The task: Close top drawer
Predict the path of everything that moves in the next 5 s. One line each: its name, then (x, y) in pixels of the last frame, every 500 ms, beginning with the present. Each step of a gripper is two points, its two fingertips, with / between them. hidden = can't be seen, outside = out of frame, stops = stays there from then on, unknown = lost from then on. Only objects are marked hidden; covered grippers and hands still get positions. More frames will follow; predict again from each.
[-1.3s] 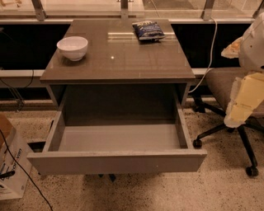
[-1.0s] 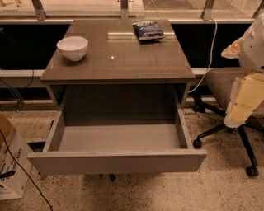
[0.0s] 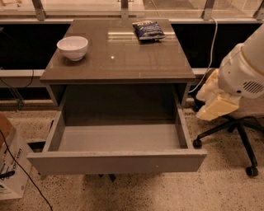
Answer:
gray top drawer: (118, 132) (118, 132) (118, 132) (118, 132) (118, 132) (118, 129) (118, 128) (118, 124) (118, 121) (118, 118) (118, 115)
robot gripper: (198, 97)/(198, 116) (187, 115)/(188, 129) (177, 133)/(178, 143) (168, 149)/(170, 154) (167, 159)/(168, 163) (168, 159)/(170, 163) (168, 159)/(170, 163) (162, 149)/(163, 153) (158, 139)/(159, 143) (155, 129)/(156, 132) (152, 119)/(153, 122)

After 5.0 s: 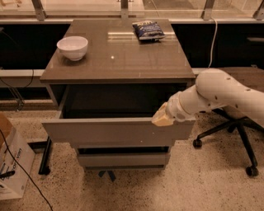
gray top drawer: (118, 115) (118, 115) (118, 115) (118, 115) (118, 115) (118, 115) (118, 115) (118, 111) (118, 108) stops
robot gripper: (152, 119)/(153, 122) (151, 113)/(151, 116) (152, 110)/(152, 114) (155, 107)/(155, 111) (159, 106)/(159, 109) (160, 116)/(161, 120) (158, 124)/(158, 128) (156, 119)/(156, 122) (155, 117)/(156, 120) (154, 117)/(155, 121) (153, 117)/(154, 122)

